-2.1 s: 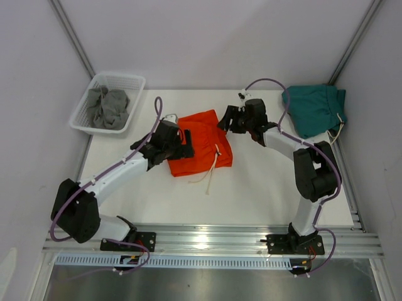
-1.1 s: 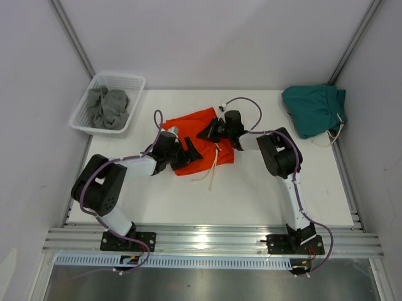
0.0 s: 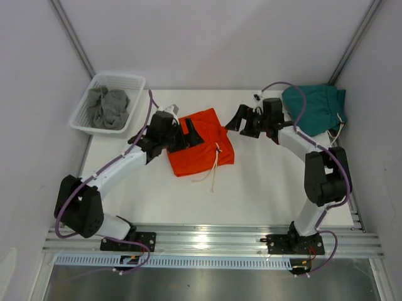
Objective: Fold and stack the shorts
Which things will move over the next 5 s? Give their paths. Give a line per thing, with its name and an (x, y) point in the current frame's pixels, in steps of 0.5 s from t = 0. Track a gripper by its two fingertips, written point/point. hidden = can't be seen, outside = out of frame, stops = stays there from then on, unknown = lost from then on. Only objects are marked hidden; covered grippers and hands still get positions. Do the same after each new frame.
orange shorts: (200, 142) (200, 142) (199, 142) (193, 145) (189, 146) (197, 143) (205, 140) (213, 136) (221, 130) (222, 129) (303, 88)
robot's left gripper: (186, 147)/(203, 141) (194, 144)/(211, 138) (197, 147)/(212, 141) (197, 153)/(209, 148) (202, 154)/(208, 151) (203, 155)/(210, 153) (198, 144)/(205, 142) (193, 149)/(201, 147) stops
robot's right gripper: (226, 127)/(239, 132) (224, 142)/(237, 147) (214, 141)/(227, 145) (206, 144)/(217, 146) (204, 148)/(210, 150) (203, 152)/(203, 152) (215, 145)/(215, 145) (229, 139)/(230, 140) (240, 134)/(241, 134) (240, 132)/(240, 132) (302, 78)/(303, 78)

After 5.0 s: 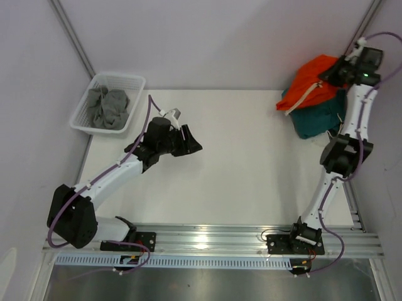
orange shorts: (312, 83) (319, 104) (321, 107) (324, 112) (324, 115) (324, 114) (325, 114) (326, 113) (327, 112) (327, 111) (324, 109)
robot's left gripper: (192, 149)/(201, 147) (196, 155)/(205, 153) (197, 156)/(207, 154) (197, 156)/(206, 154) (196, 155)/(206, 153) (193, 153)/(204, 152) (197, 146)/(208, 144) (198, 147)/(209, 146) (198, 150)/(209, 149) (198, 151)/(209, 150) (201, 155)/(212, 154)
robot's right gripper: (318, 77)/(319, 78) (327, 112)/(328, 113) (328, 125)/(330, 127) (337, 120)/(346, 134) (344, 106)/(353, 122) (305, 93)/(316, 105) (299, 104)/(310, 113) (291, 105)/(303, 113) (295, 113)/(301, 117) (300, 111)/(300, 111) (307, 84)/(307, 84)

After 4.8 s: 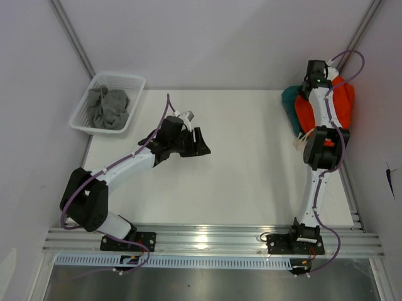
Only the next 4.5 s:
orange shorts: (325, 110) (321, 106) (318, 104) stops
robot's left gripper: (199, 153)/(210, 152) (202, 156)/(213, 155) (204, 156)/(215, 155) (205, 157)/(216, 156) (206, 159)/(217, 159) (206, 160)/(217, 160) (202, 156)/(215, 157) (184, 157)/(200, 160) (168, 169)/(184, 174) (164, 179)/(179, 183)
robot's right gripper: (304, 96)/(304, 96) (299, 83)/(299, 83) (288, 87)/(289, 89) (288, 76)/(295, 88) (325, 73)/(326, 79) (314, 89)/(313, 94) (320, 66)/(323, 82) (310, 80)/(324, 90) (285, 140)/(302, 142) (275, 161)/(290, 164)

